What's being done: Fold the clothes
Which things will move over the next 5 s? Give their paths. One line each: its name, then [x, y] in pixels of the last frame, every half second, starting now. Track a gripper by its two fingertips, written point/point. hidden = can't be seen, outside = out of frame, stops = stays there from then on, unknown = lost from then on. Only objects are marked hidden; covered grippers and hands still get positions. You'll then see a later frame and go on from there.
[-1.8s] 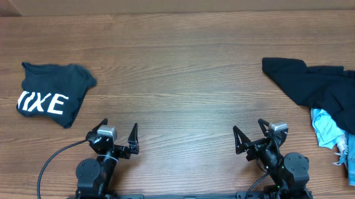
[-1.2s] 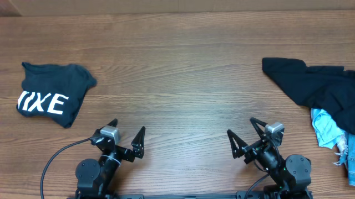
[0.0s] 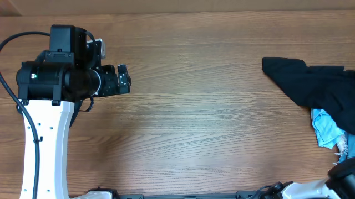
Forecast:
black T-shirt: [325, 91] [325, 91] [300, 86] [237, 92] [198, 109] [200, 106] [202, 102] [160, 70] [155, 68] [151, 69] [149, 72]
robot's left gripper: [98, 88]/[130, 81] [100, 92]/[132, 85] [95, 79]/[128, 72] [81, 66]/[119, 61] [94, 76]/[130, 74] [165, 88]/[180, 91] [177, 89]/[177, 89] [144, 59]/[159, 58] [175, 82]/[190, 91] [181, 90]/[193, 102] [164, 72]/[166, 74]
robot's right gripper: outside outside [316, 64]/[316, 64] [166, 78]/[166, 78] [233, 63]/[245, 66] [235, 75]/[253, 81] [238, 76]/[257, 81] [225, 90]/[244, 95] [267, 85]/[284, 100] [270, 84]/[287, 101] [248, 78]/[260, 86]

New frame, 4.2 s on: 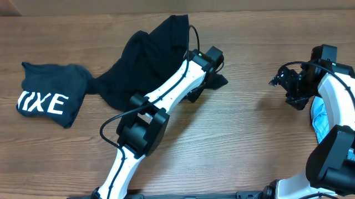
black T-shirt: [153, 67] [150, 70] [148, 73] [147, 75] [147, 75] [147, 73] [143, 81] [141, 103] [141, 105] [141, 105] [149, 104]
robot's left gripper: [174, 86]/[186, 95] [174, 92]/[177, 95] [150, 65]/[155, 67] [136, 68]/[151, 72] [158, 99]/[175, 107] [157, 117]/[157, 117] [123, 73]/[126, 73] [99, 72]/[105, 72] [101, 74]/[113, 74] [102, 75]/[116, 75] [101, 75]/[120, 76]
robot's right gripper: [270, 85]/[287, 101] [269, 84]/[287, 101] [218, 83]/[234, 87] [192, 101]/[209, 102] [226, 82]/[244, 94] [233, 84]/[250, 96] [204, 81]/[220, 86] [177, 81]/[193, 86] [178, 67]/[186, 74] [181, 63]/[187, 69] [195, 60]/[195, 60]

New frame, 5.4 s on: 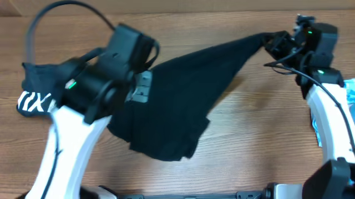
black T-shirt: [177, 99] [176, 101] [176, 101] [184, 92] [208, 100] [230, 102] [230, 102] [230, 102] [232, 94] [178, 80] [156, 62]
robot's left gripper: [123, 78]/[142, 82] [198, 107]/[209, 116] [209, 114]/[216, 119] [181, 91]/[181, 91] [93, 69]/[100, 70] [163, 93]/[174, 99] [227, 141]/[233, 157] [231, 145]/[234, 161] [223, 120]/[223, 120] [50, 48]/[50, 48] [33, 47]/[33, 47]
robot's right gripper: [264, 38]/[264, 38] [266, 45]/[266, 45] [265, 48]/[265, 48] [272, 54]/[272, 54] [286, 56]/[286, 56] [295, 56]/[295, 56] [294, 55]/[294, 55] [295, 55]/[295, 55] [298, 56]/[298, 56] [301, 60]/[301, 60] [302, 58]/[302, 58]

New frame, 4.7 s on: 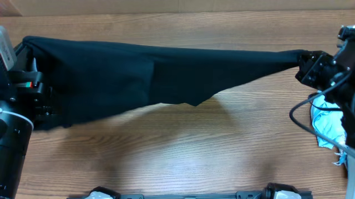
black T-shirt: [141, 75] [166, 53] [191, 32] [161, 55] [166, 67] [171, 78] [172, 80] [170, 85] [163, 91] [165, 94] [171, 96]
robot's left gripper: [33, 48]/[33, 48] [56, 24]/[56, 24] outside [96, 28]/[104, 31] [98, 39]/[123, 47] [82, 69]/[112, 73] [133, 135]/[151, 130] [138, 146]/[138, 146] [106, 155]/[106, 155] stops
robot's right gripper: [299, 57]/[299, 57] [297, 41]/[297, 41] outside [267, 48]/[267, 48] [260, 71]/[279, 80] [256, 79]/[275, 88] [253, 84]/[272, 93] [254, 83]/[272, 92] [243, 94]/[257, 101] [227, 95]/[227, 95] [237, 96]/[237, 96]

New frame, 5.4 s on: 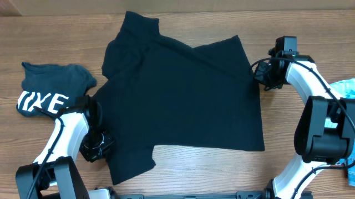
black T-shirt: [175, 97] [175, 97] [176, 96] [179, 95] [179, 95] [179, 95] [179, 95] [179, 94] stops
robot's left gripper: [105, 157]/[106, 156] [103, 118]/[110, 114] [107, 117]/[113, 113] [107, 117]/[114, 113] [77, 113]/[99, 100] [104, 157]/[122, 143] [112, 187]/[127, 169] [113, 188]/[123, 178] [112, 159]/[112, 159] [111, 143]/[112, 143] [112, 143]/[112, 142]
robot's right gripper: [256, 78]/[263, 81] [245, 43]/[245, 43] [234, 54]/[234, 54] [250, 53]/[251, 53] [295, 35]/[311, 48] [270, 104]/[288, 122] [264, 114]/[281, 131] [263, 113]/[281, 129] [261, 111]/[280, 127] [247, 146]/[255, 156] [249, 148]/[256, 161]

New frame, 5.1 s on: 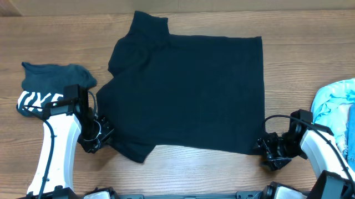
black T-shirt: [180, 92] [180, 92] [182, 84] [182, 79] [182, 78] [182, 78] [182, 78] [182, 78] [183, 84] [185, 96] [186, 98]
robot's left gripper: [112, 142]/[112, 142] [113, 140]/[113, 140] [103, 113]/[104, 113] [109, 92]/[109, 92] [104, 94]/[119, 87] [132, 105]/[146, 105] [135, 58]/[147, 54] [131, 105]/[143, 103] [130, 115]/[131, 115] [124, 139]/[124, 139] [121, 48]/[140, 45]
robot's right gripper: [252, 148]/[260, 162] [257, 156]/[257, 156] [259, 138]/[259, 138] [260, 108]/[260, 108] [257, 92]/[266, 109] [249, 107]/[259, 121] [248, 60]/[257, 70] [249, 108]/[250, 109] [248, 114]/[248, 114] [258, 134]/[258, 134] [253, 68]/[262, 77]

